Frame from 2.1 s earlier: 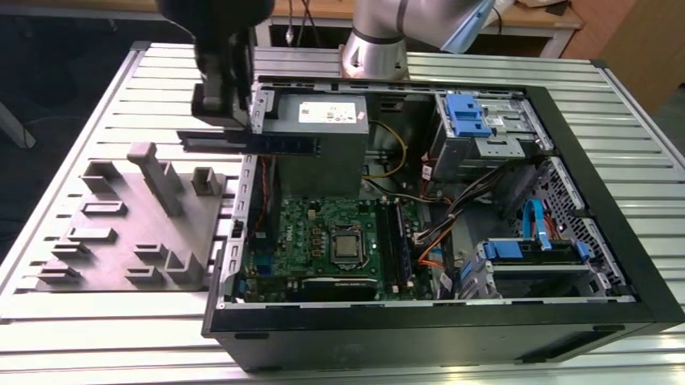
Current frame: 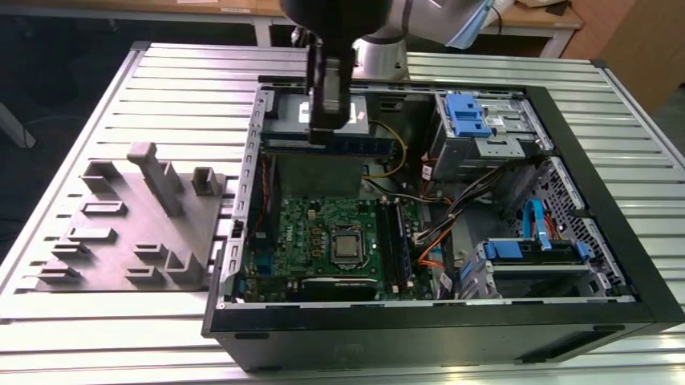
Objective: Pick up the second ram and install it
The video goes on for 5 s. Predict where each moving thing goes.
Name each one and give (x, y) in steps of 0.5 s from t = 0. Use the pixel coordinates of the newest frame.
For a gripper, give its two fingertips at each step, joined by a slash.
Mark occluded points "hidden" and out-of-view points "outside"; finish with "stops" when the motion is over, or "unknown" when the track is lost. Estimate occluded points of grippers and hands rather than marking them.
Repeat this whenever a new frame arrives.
blue RAM stick: (327, 145) (331, 148) (335, 151) (339, 154) (343, 157) (350, 159) (360, 161) (366, 165) (373, 169) (375, 173) (375, 178)
gripper: (324, 140)/(324, 140) (335, 140)/(335, 140) (336, 143)/(336, 143) (338, 147)/(338, 147) (339, 153)/(339, 153) (344, 155)/(344, 155) (357, 157)/(357, 157) (368, 160)/(368, 160) (371, 165)/(371, 165) (370, 170)/(370, 170) (370, 175)/(370, 175)

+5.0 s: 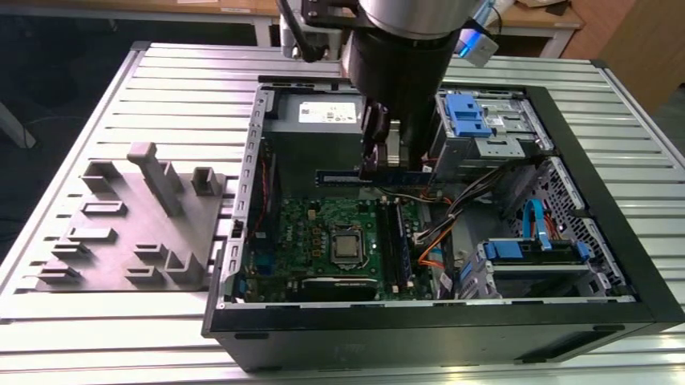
blue RAM stick: (375, 178) (376, 182) (377, 186) (379, 190) (378, 193) (376, 196) stops
gripper: (370, 175)/(370, 175) (370, 179)/(370, 179) (372, 183)/(372, 183) (372, 186)/(372, 186) (372, 190)/(372, 190) (371, 193)/(371, 193) stops

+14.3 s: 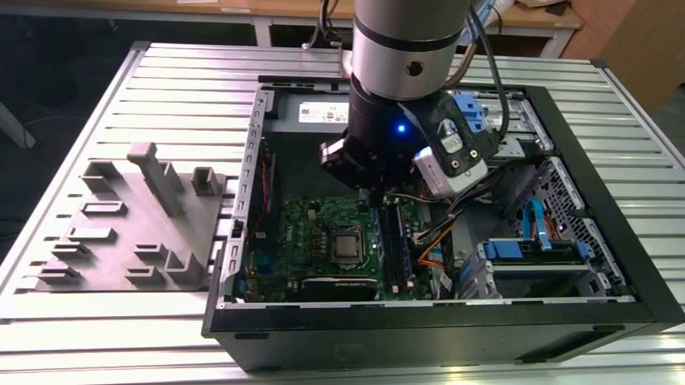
blue RAM stick: (377, 210) (380, 212) (384, 215) (387, 217) (393, 220) (396, 222) (397, 224) (398, 226) (399, 228) stops
gripper: (376, 201)/(376, 201) (380, 202)/(380, 202) (383, 204)/(383, 204) (387, 206)/(387, 206) (391, 207)/(391, 207) (396, 209)/(396, 209) (396, 209)/(396, 209) (396, 212)/(396, 212) stops

